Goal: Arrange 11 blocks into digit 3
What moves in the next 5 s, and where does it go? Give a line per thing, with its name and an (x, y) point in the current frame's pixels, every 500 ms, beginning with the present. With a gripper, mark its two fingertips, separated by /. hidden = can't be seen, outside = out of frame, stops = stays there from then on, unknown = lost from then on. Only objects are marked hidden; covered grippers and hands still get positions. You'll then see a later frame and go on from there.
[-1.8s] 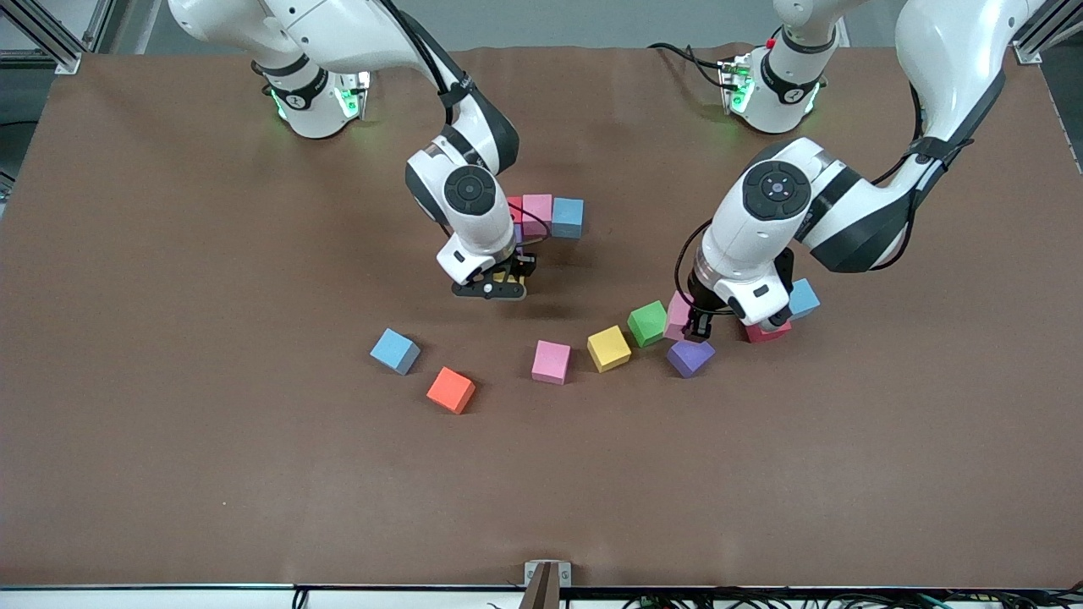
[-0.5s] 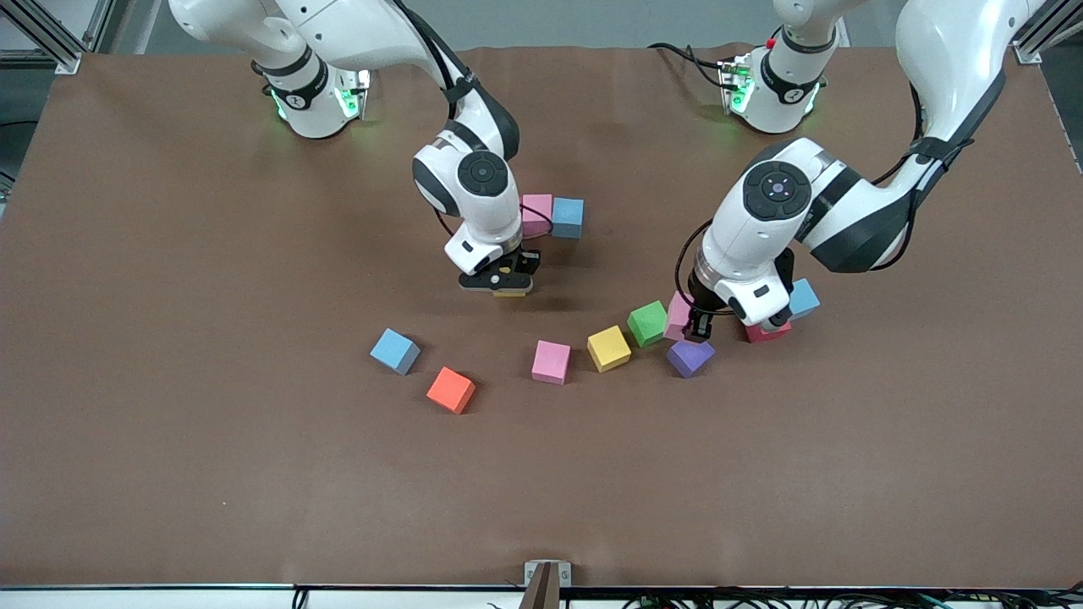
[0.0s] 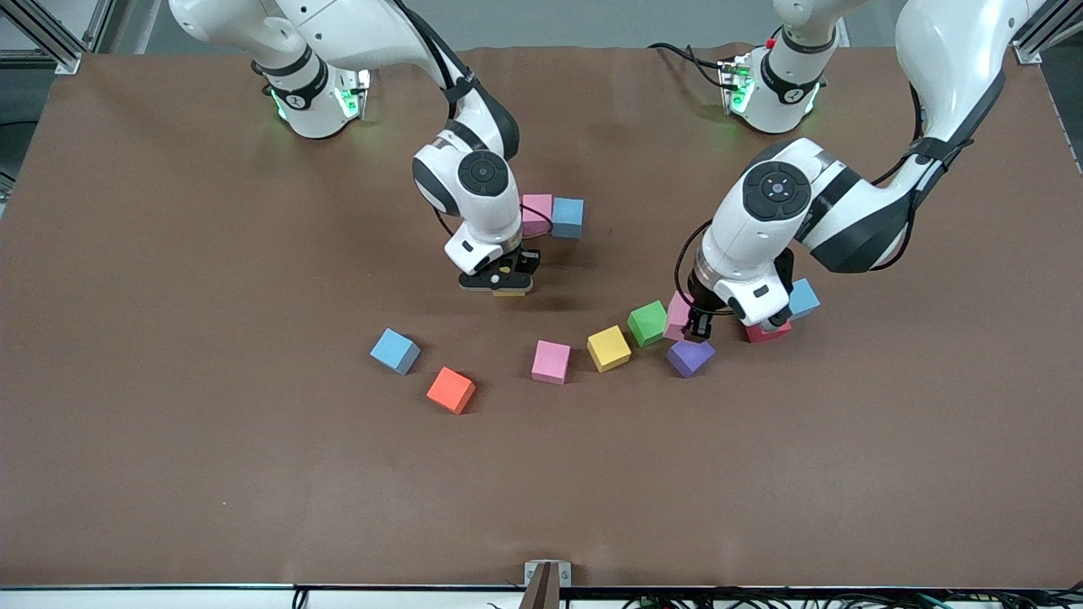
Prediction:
pink cube: (684, 318) (684, 318) (684, 318) (684, 318) (684, 318) (684, 318) (684, 318) (683, 317) (674, 313) (648, 301) (607, 274)
robot's left gripper: (689, 333)/(694, 306) (689, 333)/(693, 306) (689, 333)/(693, 306) (689, 333)/(693, 306) (689, 333)/(693, 306) (689, 333)/(693, 306) (689, 333)/(693, 306) (689, 333)/(693, 306) (676, 328)/(682, 302) (657, 319)/(662, 292) (609, 286)/(612, 260)
robot's right gripper: (495, 278)/(518, 278) (494, 277)/(517, 278) (494, 276)/(516, 277) (492, 275)/(515, 275) (493, 274)/(515, 275) (493, 274)/(515, 275) (481, 271)/(523, 272) (478, 274)/(523, 276) (422, 295)/(466, 310) (365, 326)/(404, 347) (364, 343)/(401, 363)

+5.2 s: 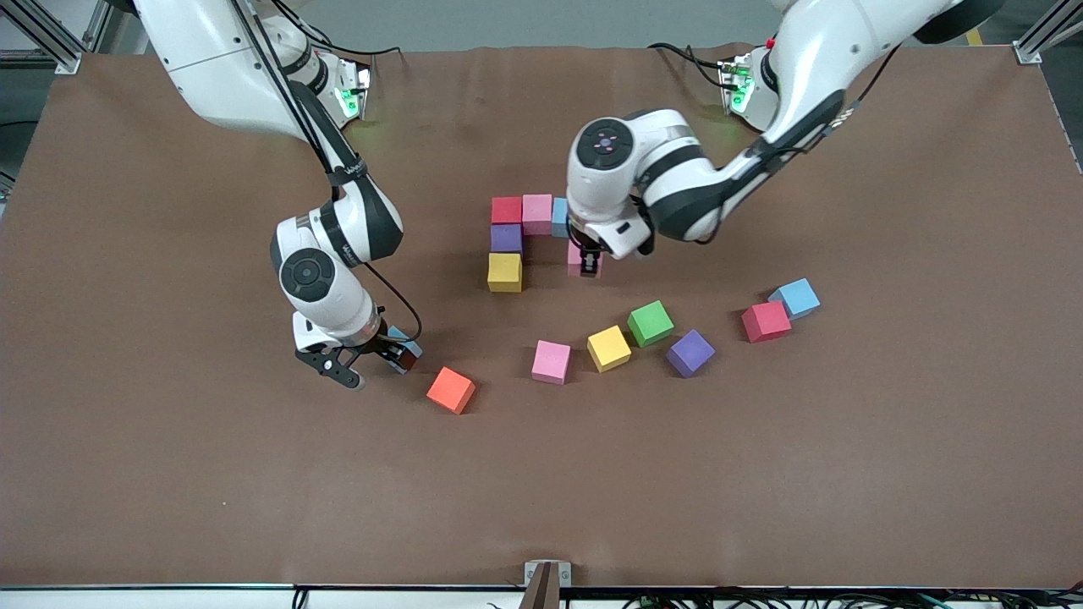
pink cube: (584, 257) (560, 266) (550, 269) (541, 273) stops
light blue cube: (399, 350) (399, 350) (399, 350) (399, 349) (404, 346) (427, 332) (450, 319) (472, 308) (482, 306) (491, 304) (493, 304)
robot's left gripper: (587, 268)/(589, 243) (563, 274)/(564, 251) (553, 284)/(553, 261) (542, 283)/(543, 261) (537, 285)/(538, 263) (543, 302)/(544, 263) (548, 295)/(550, 254) (574, 351)/(576, 307) (562, 384)/(566, 342) (547, 385)/(556, 344) (548, 383)/(557, 344)
robot's right gripper: (366, 344)/(403, 365) (369, 342)/(406, 363) (376, 336)/(409, 359) (381, 338)/(406, 356) (389, 338)/(408, 350) (397, 332)/(419, 342) (432, 322)/(456, 320) (467, 305)/(491, 299) (474, 305)/(497, 301) (482, 302)/(505, 300) (485, 299)/(508, 299)

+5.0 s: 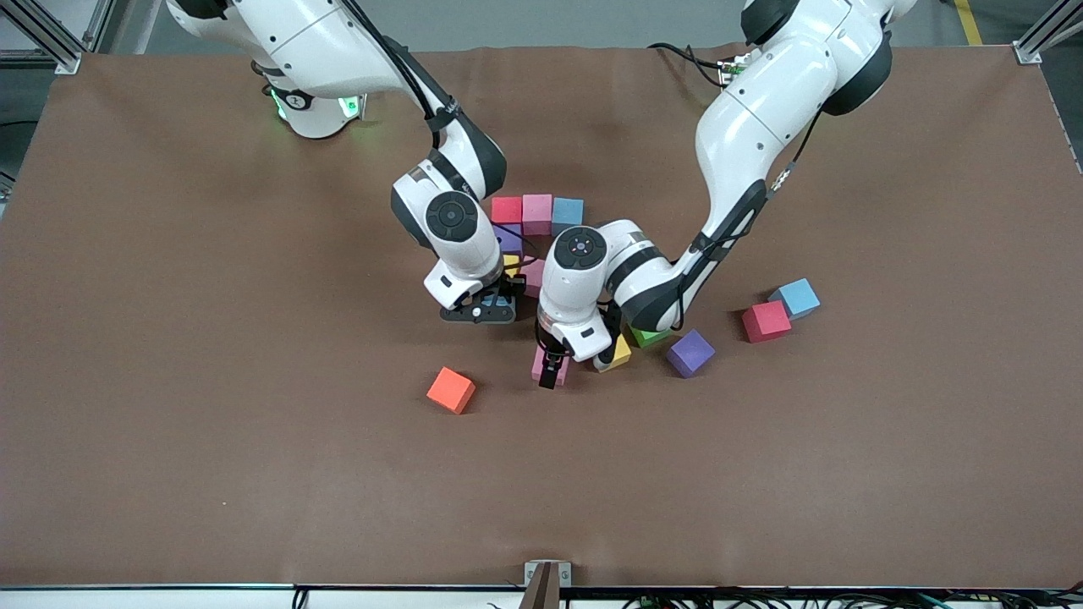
pink cube: (550, 362) (550, 365) (561, 370) (564, 336) (566, 308) (566, 296) (566, 286) (565, 281) stops
robot's left gripper: (548, 383)/(557, 344) (550, 380)/(557, 351) (562, 385)/(567, 358) (564, 348)/(569, 321) (571, 322)/(576, 295) (566, 308)/(570, 282) (566, 300)/(571, 274) (567, 294)/(570, 268) (567, 293)/(569, 268) (567, 294)/(568, 265) (566, 299)/(569, 258)
robot's right gripper: (484, 299)/(507, 299) (489, 299)/(512, 299) (487, 301)/(510, 300) (485, 303)/(508, 303) (485, 303)/(508, 303) (484, 302)/(509, 302) (473, 301)/(517, 301) (446, 307)/(493, 311) (364, 340)/(410, 355) (370, 358)/(413, 379) (390, 389)/(429, 412)

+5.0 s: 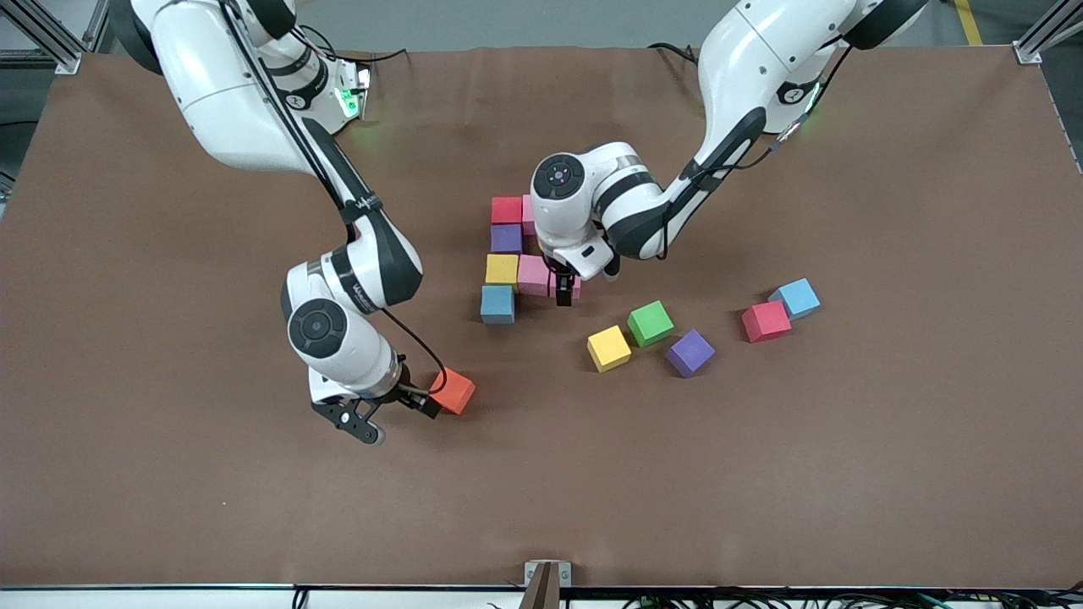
orange cube: (450, 391) (450, 391) (450, 391) (454, 390) (458, 388) (465, 389) (469, 383) (477, 371) (484, 361) (487, 349) (493, 341)
yellow cube: (609, 348) (609, 348) (609, 348) (610, 348) (610, 348) (611, 348) (611, 348) (611, 348) (610, 351) (603, 360) (590, 361)
robot's left gripper: (566, 299)/(569, 259) (578, 295)/(580, 252) (623, 342)/(616, 297) (623, 352)/(615, 309) (624, 361)/(615, 319) (623, 364)/(614, 321) (620, 365)/(611, 322) (623, 368)/(614, 326) (620, 362)/(614, 335) (616, 376)/(611, 350) (595, 370)/(592, 344)
robot's right gripper: (389, 387)/(429, 410) (407, 401)/(445, 427) (415, 399)/(454, 423) (423, 391)/(460, 412) (435, 391)/(463, 406) (445, 382)/(477, 399) (454, 378)/(479, 389) (468, 362)/(493, 366) (469, 358)/(495, 358) (471, 348)/(496, 348) (480, 339)/(505, 339)

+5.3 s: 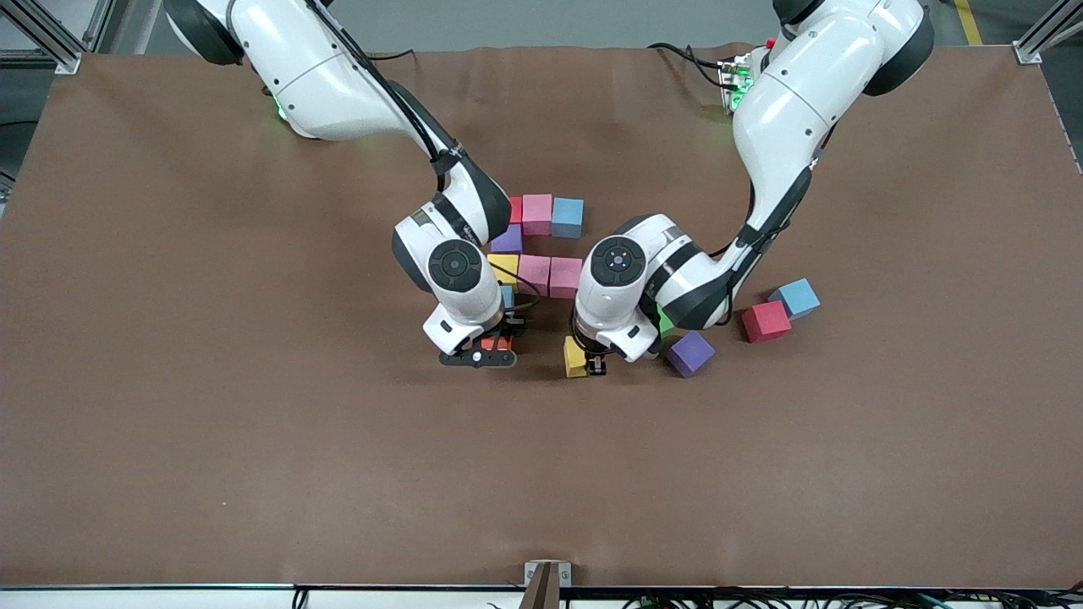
yellow cube: (582, 357) (582, 357) (582, 357) (582, 358) (578, 355) (575, 354) (575, 354) (575, 354) (575, 354) (575, 354) (559, 348)
robot's left gripper: (591, 368)/(589, 342) (591, 369)/(589, 343) (591, 369)/(589, 343) (591, 369)/(589, 344) (587, 368)/(585, 343) (582, 365)/(582, 340) (582, 365)/(582, 341) (582, 366)/(582, 341) (582, 366)/(582, 341) (581, 366)/(582, 341) (562, 359)/(565, 334)
robot's right gripper: (481, 338)/(506, 338) (484, 336)/(509, 336) (484, 336)/(509, 336) (484, 336)/(510, 336) (485, 336)/(510, 336) (484, 336)/(509, 336) (484, 336)/(509, 336) (484, 336)/(509, 336) (483, 336)/(509, 336) (471, 339)/(516, 339) (440, 343)/(488, 342)

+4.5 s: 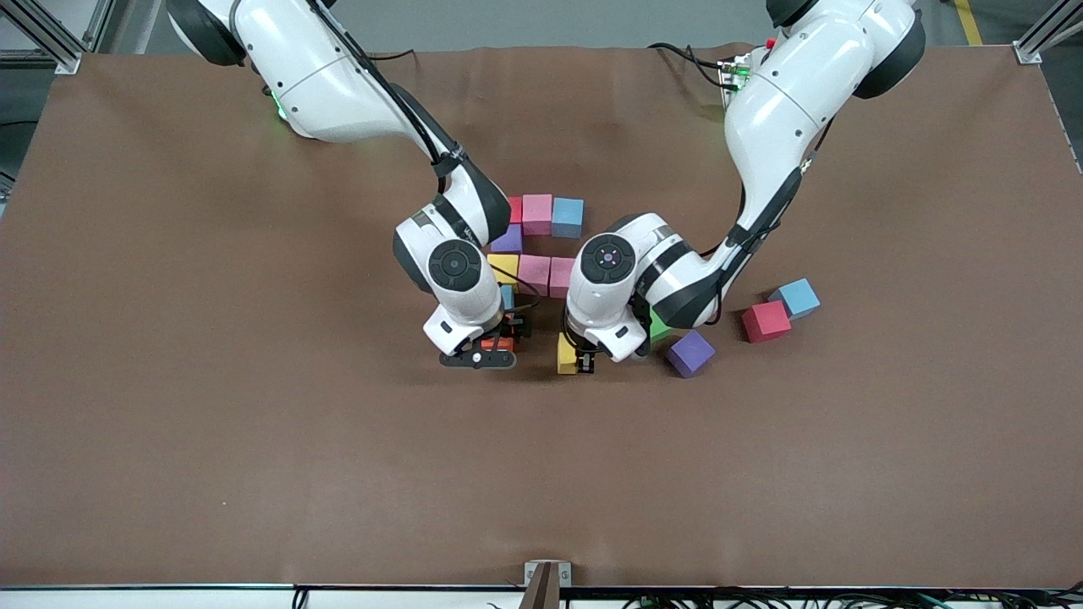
yellow cube: (575, 354) (559, 348) (544, 343) (535, 340) stops
robot's left gripper: (581, 366)/(582, 341) (563, 359)/(565, 334) (549, 355)/(551, 330) (541, 353)/(542, 329) (536, 350)/(537, 327) (535, 354)/(537, 321) (530, 358)/(533, 316) (551, 349)/(555, 306) (635, 361)/(644, 315) (674, 352)/(696, 313) (680, 361)/(707, 327)
robot's right gripper: (471, 339)/(515, 339) (441, 343)/(488, 341) (326, 347)/(378, 350) (237, 347)/(291, 354) (122, 315)/(181, 319) (91, 297)/(153, 301) (49, 272)/(114, 278) (8, 262)/(80, 265) (31, 260)/(102, 259) (41, 249)/(113, 246) (44, 235)/(118, 231)

